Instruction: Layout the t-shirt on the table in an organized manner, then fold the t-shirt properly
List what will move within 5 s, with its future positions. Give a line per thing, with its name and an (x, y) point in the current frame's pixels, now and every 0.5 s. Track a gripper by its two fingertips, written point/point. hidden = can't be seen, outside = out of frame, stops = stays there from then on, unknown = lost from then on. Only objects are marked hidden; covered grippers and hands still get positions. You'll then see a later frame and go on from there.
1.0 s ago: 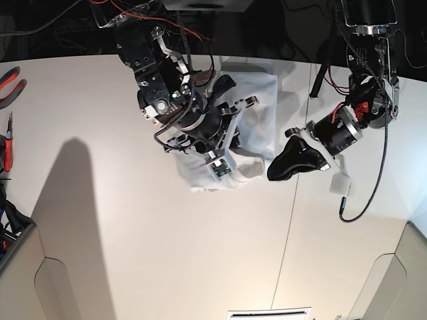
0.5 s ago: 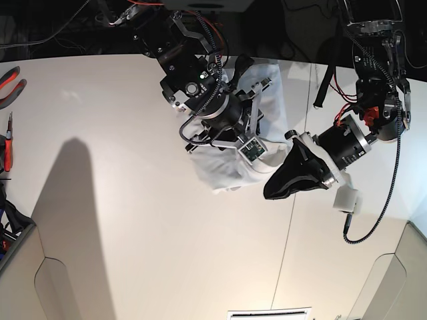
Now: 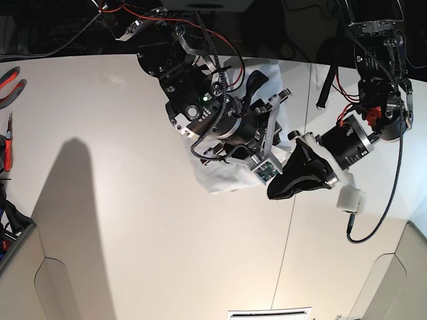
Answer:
white t-shirt: (239, 128) (261, 124) (274, 122) (274, 122) (271, 121) (270, 121) (273, 122) (279, 125) (187, 161) (133, 176) (133, 172)
robot's left gripper: (270, 186)/(269, 185) (327, 218)/(326, 218) (345, 216)/(345, 216) (346, 214)/(345, 214) (342, 214)/(341, 214) (284, 191)/(283, 191) (343, 207)/(342, 207) (382, 204)/(382, 204) (355, 205)/(354, 205) (301, 199)/(300, 199) (292, 198)/(291, 198)
robot's right gripper: (274, 144)/(265, 150) (308, 128)/(301, 136) (322, 125)/(304, 150) (321, 152)/(314, 161) (273, 164)/(273, 164) (263, 155)/(263, 155) (291, 215)/(291, 215) (271, 123)/(271, 123) (137, 182)/(137, 182) (132, 224)/(132, 224) (137, 219)/(136, 219)

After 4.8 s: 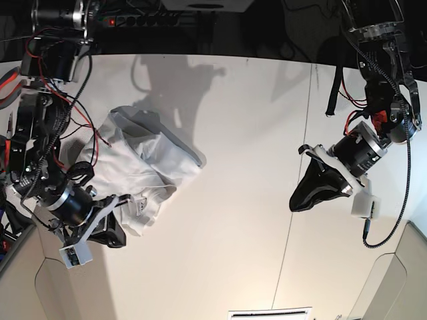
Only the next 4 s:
white t-shirt: (133, 169) (133, 176) (133, 183) (95, 162) (78, 153) stops
robot's left gripper: (292, 199)/(291, 198) (292, 198)/(291, 198) (292, 198)/(291, 198) (292, 198)/(291, 198) (314, 209)/(314, 209) (393, 110)/(392, 110) (367, 22)/(366, 22) outside outside
robot's right gripper: (123, 245)/(123, 245) (130, 183)/(130, 183) (120, 170)/(119, 171) (76, 167)/(76, 167) (61, 216)/(61, 216) (59, 129)/(58, 129) (88, 44)/(88, 44) outside (141, 8)/(141, 8)

